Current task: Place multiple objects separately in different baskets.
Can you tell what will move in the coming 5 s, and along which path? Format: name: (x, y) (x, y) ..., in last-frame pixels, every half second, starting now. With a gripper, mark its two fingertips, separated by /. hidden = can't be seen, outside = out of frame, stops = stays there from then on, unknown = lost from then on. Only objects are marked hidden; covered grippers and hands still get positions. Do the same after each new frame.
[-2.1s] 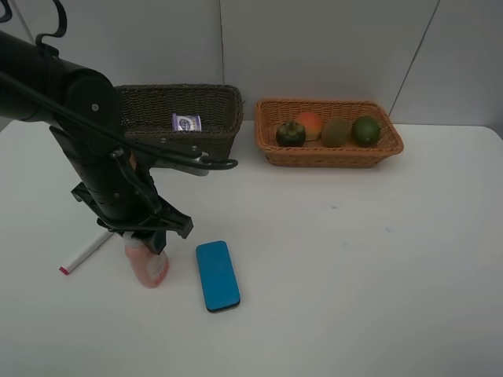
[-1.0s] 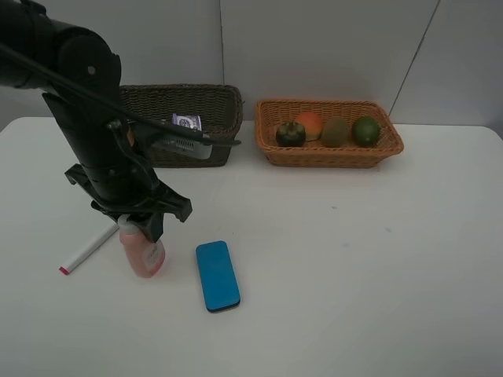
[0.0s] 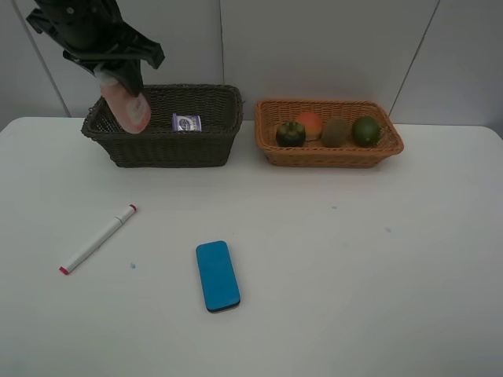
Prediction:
pink bottle with white cap: (123, 101) (131, 94) (143, 104) (144, 104) (148, 111) (157, 117) (160, 117) (160, 117) (160, 117) hidden (160, 117)
black robot gripper: (111, 89)/(136, 96) (121, 83)/(141, 87) (137, 94)/(153, 98) (137, 94)/(154, 97) (135, 92)/(158, 98) (128, 89)/(164, 100) (124, 90)/(165, 104) (123, 91)/(167, 107) (147, 114)/(196, 125) (168, 149)/(224, 156) (187, 189)/(248, 180)

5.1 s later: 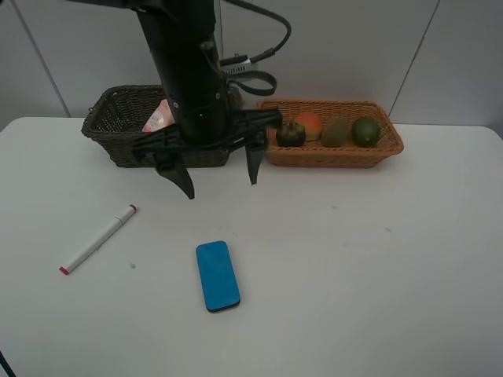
black robot gripper: (192, 199)/(254, 185) (200, 214)/(259, 202) (196, 236)/(250, 220) (192, 254)/(244, 236) (193, 257)/(243, 240) (189, 267)/(240, 249) (188, 276)/(237, 258) (189, 275)/(238, 259) (189, 275)/(238, 258) (189, 275)/(238, 258) (194, 273)/(238, 258)

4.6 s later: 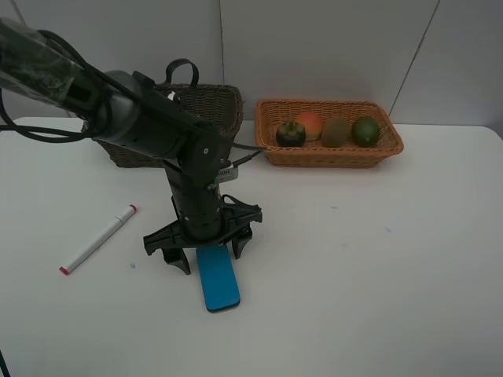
blue whiteboard eraser: (218, 276) (219, 276) (221, 276) (223, 277) (225, 269) (219, 221) (198, 160) (172, 99) (156, 73) (157, 87) (151, 90)
black robot gripper: (189, 275)/(238, 258) (194, 273)/(237, 258) (199, 271)/(237, 257) (203, 271)/(238, 257) (204, 264)/(239, 250) (199, 215)/(236, 203) (179, 151)/(215, 142) (157, 87)/(191, 82) (143, 57)/(175, 56) (147, 72)/(175, 76) (143, 72)/(171, 78)

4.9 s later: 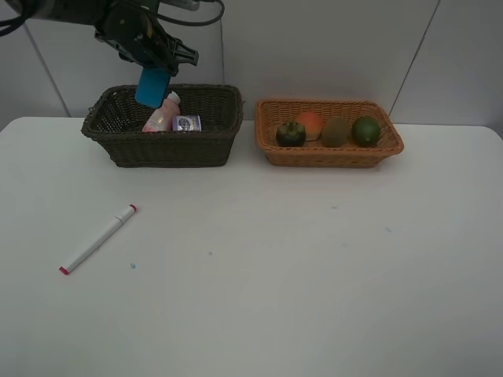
blue whiteboard eraser: (153, 86) (141, 109) (132, 126) (132, 126) (132, 126) (132, 126) hidden hidden (132, 126) stops
black robot gripper: (144, 71)/(171, 77) (141, 75)/(172, 83) (134, 77)/(167, 88) (116, 79)/(147, 90) (97, 81)/(127, 92) (69, 134)/(101, 146) (72, 188)/(110, 204) (79, 211)/(115, 231) (85, 225)/(118, 248) (87, 226)/(120, 249) (89, 227)/(122, 250)

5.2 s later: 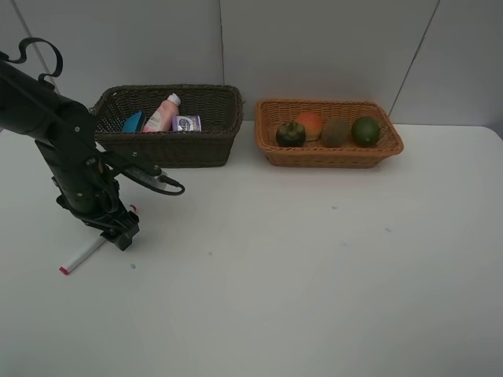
white marker with red ends: (98, 240) (99, 240) (100, 240) (98, 228) (95, 216) (92, 190) (84, 110) (118, 73) (151, 78) (158, 84) (164, 91)
black robot gripper: (90, 227)/(123, 251) (99, 228)/(120, 243) (108, 229)/(118, 237) (105, 216)/(116, 225) (103, 204)/(113, 213) (100, 180)/(111, 189) (96, 105)/(106, 115) (128, 72)/(136, 82) (157, 76)/(164, 85) (163, 81)/(170, 90) (168, 85)/(176, 95)

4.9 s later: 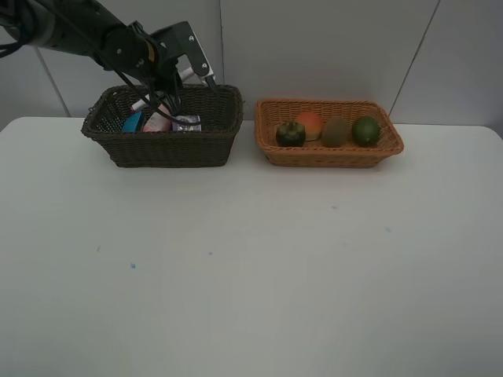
white marker with red ends: (164, 90) (165, 102) (167, 114) stops
black robot gripper: (168, 85)/(175, 94) (164, 84)/(178, 99) (160, 83)/(181, 103) (131, 81)/(150, 88) (58, 83)/(92, 85) (10, 142)/(44, 145) (0, 229)/(20, 231) outside outside outside outside

